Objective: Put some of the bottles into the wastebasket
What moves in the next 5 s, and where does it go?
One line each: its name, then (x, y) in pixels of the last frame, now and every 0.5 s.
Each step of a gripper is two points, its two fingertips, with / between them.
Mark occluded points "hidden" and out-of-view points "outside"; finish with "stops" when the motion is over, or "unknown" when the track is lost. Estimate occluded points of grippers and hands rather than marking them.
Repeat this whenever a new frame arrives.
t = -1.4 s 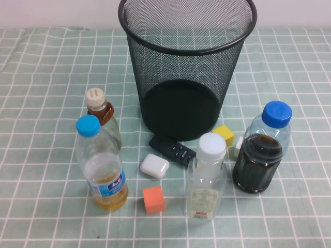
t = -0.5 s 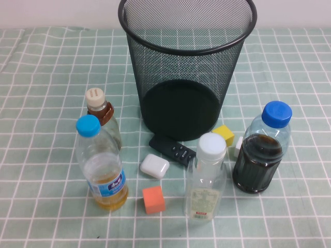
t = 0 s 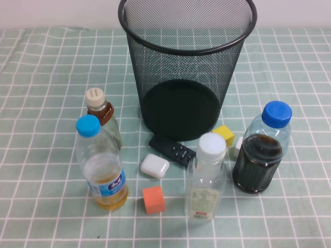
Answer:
small bottle with beige cap and brown collar: (105, 120) (105, 120) (105, 120) (95, 109) (78, 91) (61, 72) (83, 66) (130, 69) (177, 72) (182, 82) (176, 95)
black mesh wastebasket: (185, 63) (185, 63) (185, 63) (185, 63) (185, 63) (185, 63) (182, 63) (177, 62) (173, 61) (176, 61) (181, 60)
robot's left gripper: outside (1, 62)/(1, 62) (81, 61)/(81, 61) (86, 59)/(100, 84) (99, 80)/(110, 101) (92, 75)/(98, 86) outside outside (191, 17)/(203, 27) outside outside

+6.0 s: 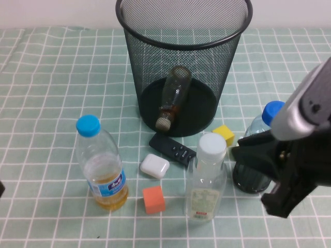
small bottle with beige cap and brown collar: (175, 97) (173, 97) (175, 97) (175, 97) (175, 97) (175, 97) (170, 96) stops
clear square bottle with white cap: (206, 178) (206, 178) (207, 177) hidden hidden (179, 73) (196, 77) (189, 79) (182, 80) stops
robot's left gripper: outside (23, 227)/(23, 227) stops
robot's right gripper: (243, 116)/(252, 105) (196, 110)/(226, 81) (205, 107)/(205, 107) outside outside outside outside outside outside outside outside

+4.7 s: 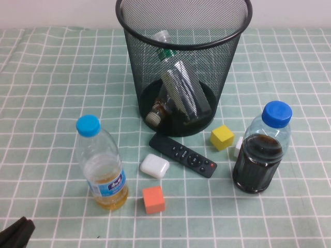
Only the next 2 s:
robot's left gripper: (24, 228)/(24, 228) (24, 228)/(24, 228) (24, 228)/(24, 228) outside outside

